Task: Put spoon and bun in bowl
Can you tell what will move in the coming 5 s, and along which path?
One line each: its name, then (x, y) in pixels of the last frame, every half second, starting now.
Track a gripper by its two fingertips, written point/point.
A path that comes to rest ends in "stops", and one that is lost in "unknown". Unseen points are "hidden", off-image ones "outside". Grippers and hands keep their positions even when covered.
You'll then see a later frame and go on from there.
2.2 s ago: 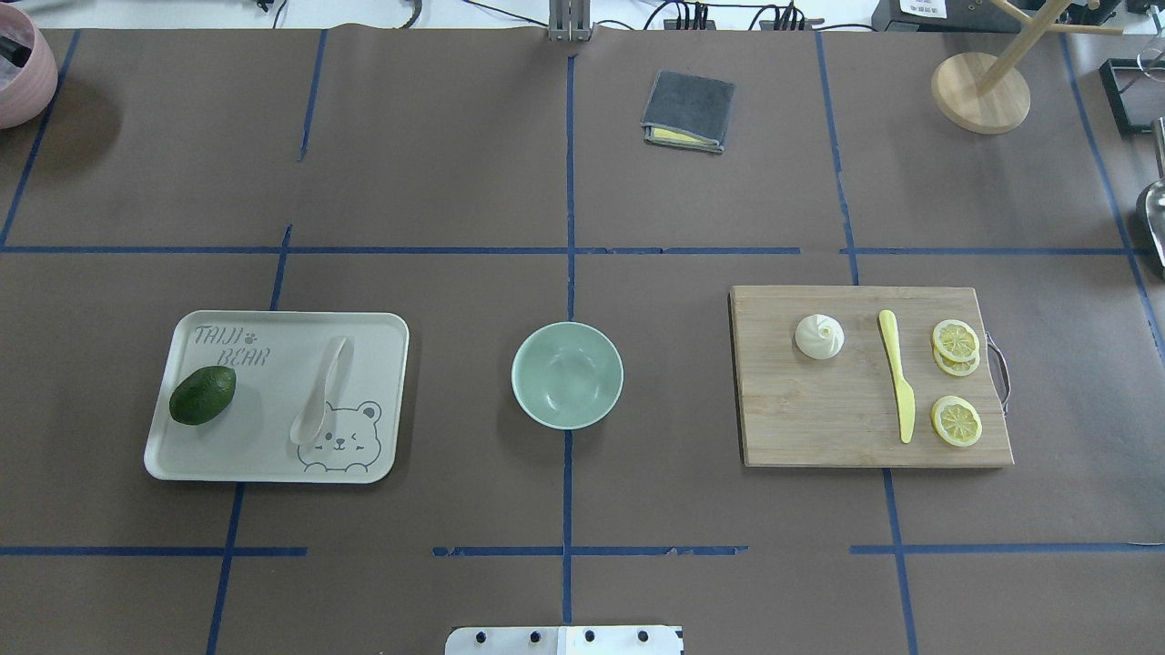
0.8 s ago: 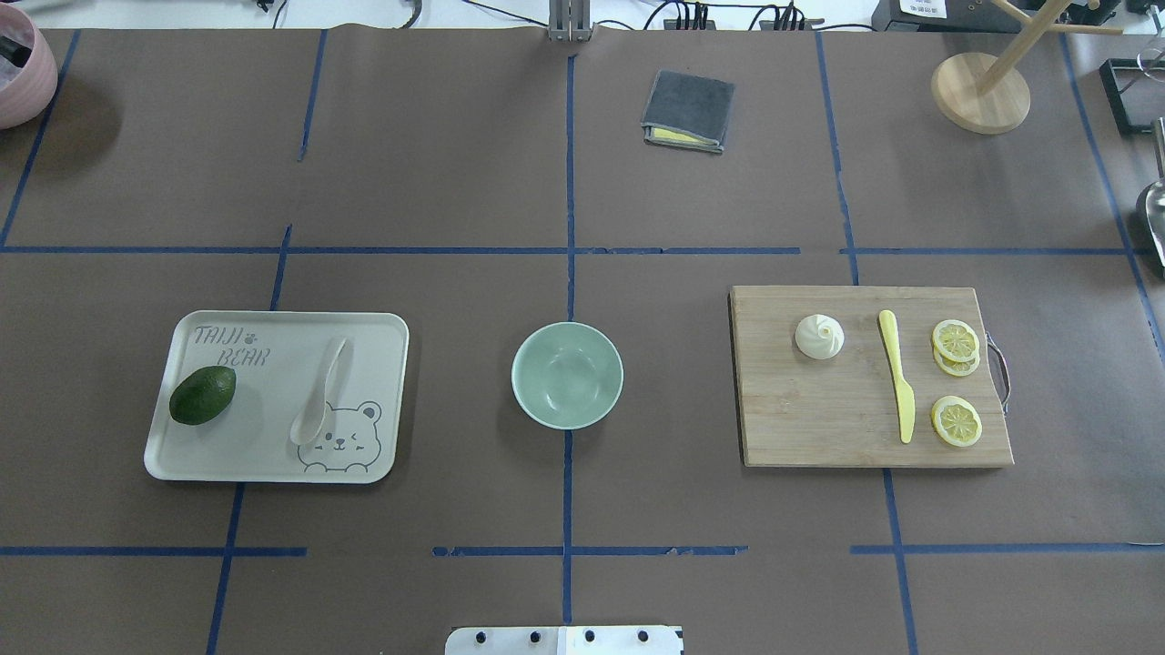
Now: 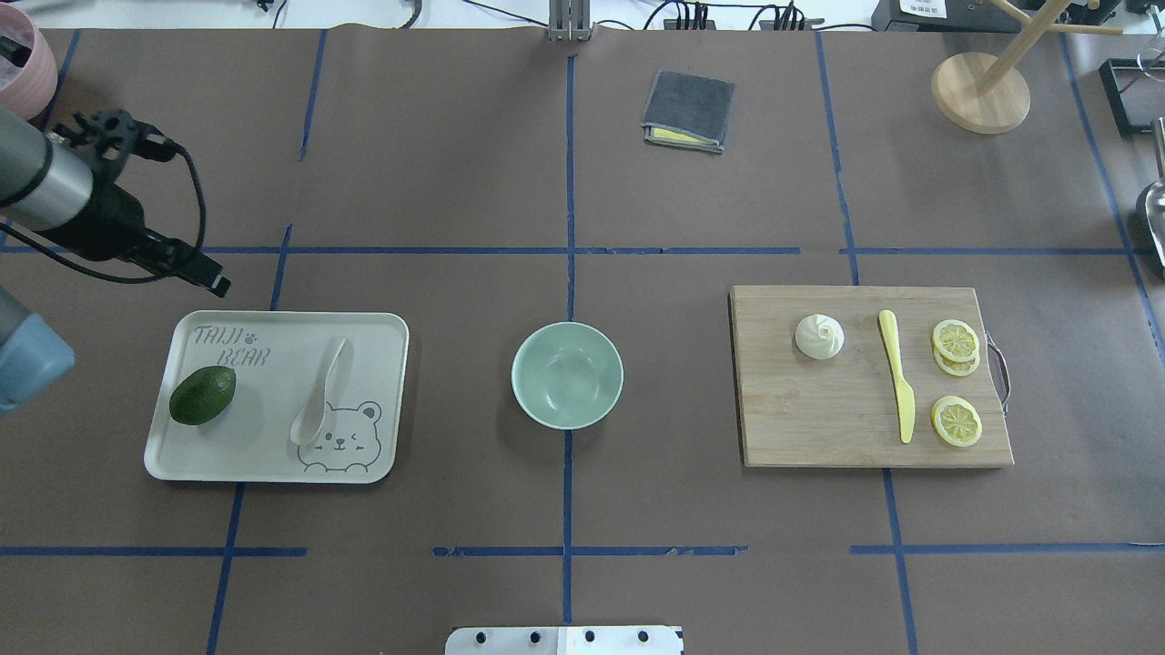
white ceramic spoon: (319, 395) (319, 395) (319, 395) (319, 395) (319, 395) (336, 386) (454, 360) (547, 348) (566, 358) stops
robot's left gripper: (165, 270)/(223, 290) (267, 332)/(324, 349) (291, 351)/(344, 368) (302, 360)/(348, 376) (312, 366)/(341, 376) (341, 361)/(352, 365) (461, 332)/(473, 332) (549, 312)/(562, 312) (558, 329)/(572, 329) (502, 317)/(567, 313) (384, 267)/(449, 269)
robot's right gripper: outside outside outside outside outside outside outside outside outside (1092, 252)/(1142, 245) (897, 264)/(955, 268)

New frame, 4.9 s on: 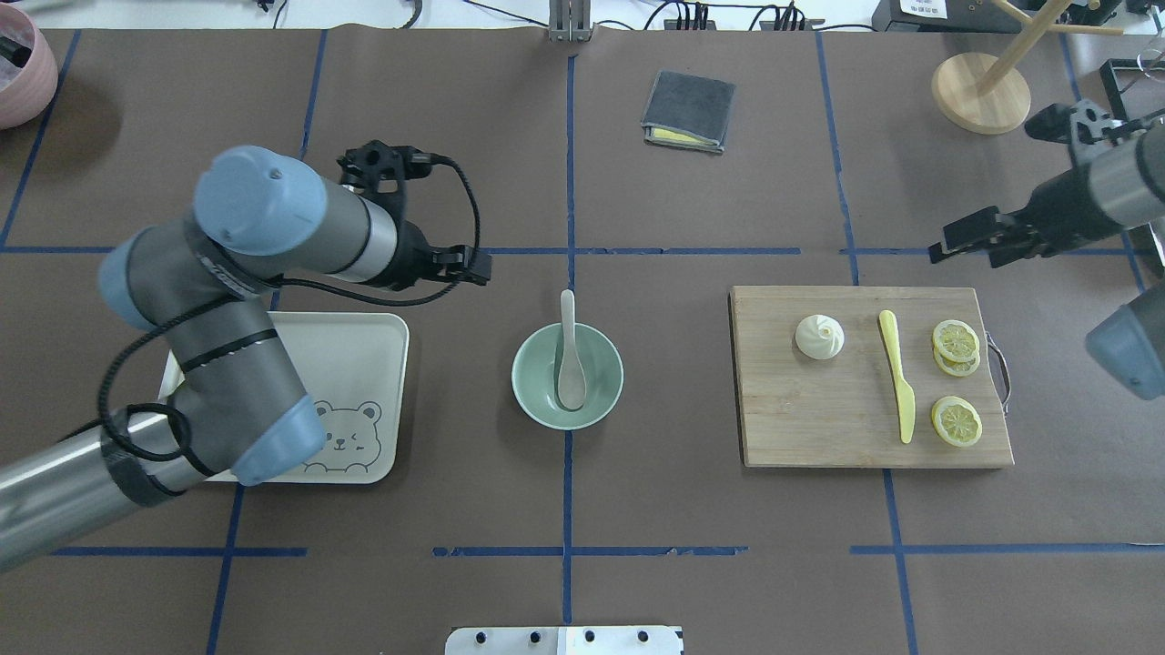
white steamed bun: (819, 337) (819, 337) (819, 337) (819, 337) (819, 337) (820, 336) (801, 322) (734, 323) (635, 348) (578, 370) (563, 377)
robot's left gripper: (419, 278)/(484, 277) (306, 260)/(372, 265) (297, 261)/(364, 266) (298, 263)/(365, 265) (299, 265)/(366, 266) (300, 266)/(367, 268) (300, 265)/(367, 266) (281, 268)/(349, 270) (272, 272)/(340, 274) stops
robot's right gripper: (937, 255)/(993, 258) (823, 306)/(883, 307) (802, 343)/(862, 340) (791, 355)/(848, 350) (792, 345)/(847, 341) (802, 339)/(840, 336) (797, 327)/(818, 326) (704, 311)/(730, 313) (588, 355)/(617, 361) (553, 364)/(589, 372) (541, 365)/(598, 377)

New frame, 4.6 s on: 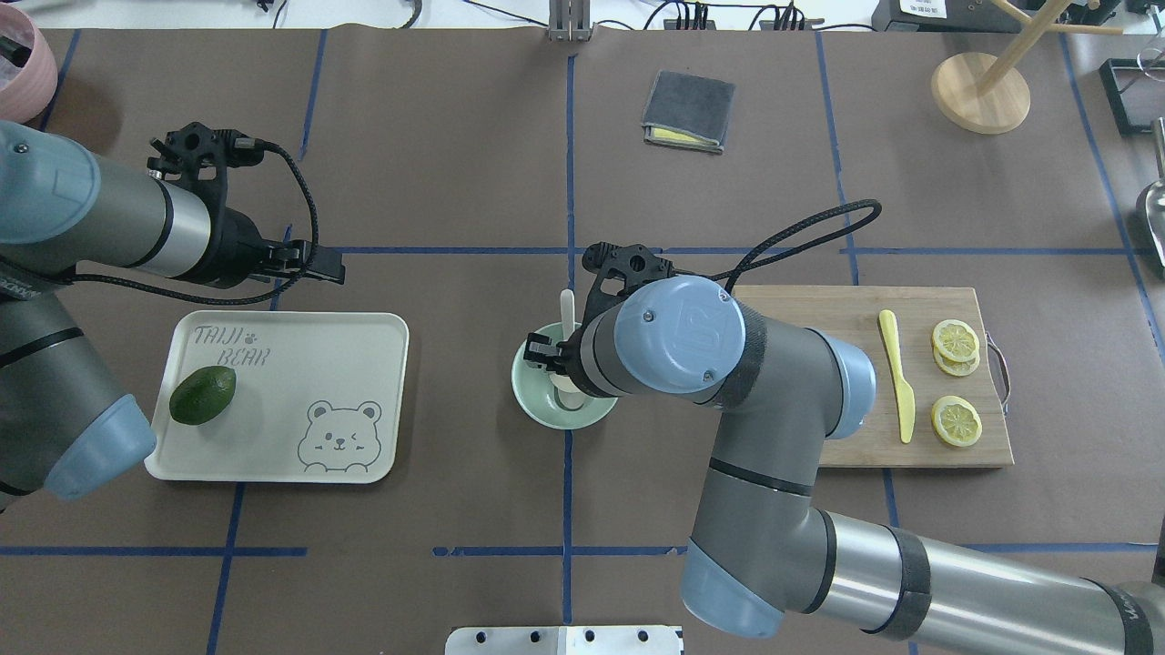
robot's left gripper: (271, 272)/(339, 275) (270, 273)/(338, 274) (240, 283)/(308, 289) (136, 261)/(206, 278) outside/(23, 251) outside outside outside outside outside outside
robot's right gripper: (550, 364)/(589, 373) (541, 365)/(598, 377) (601, 360)/(663, 374) (799, 329)/(871, 335) (1011, 285)/(1083, 279) outside outside outside outside stops

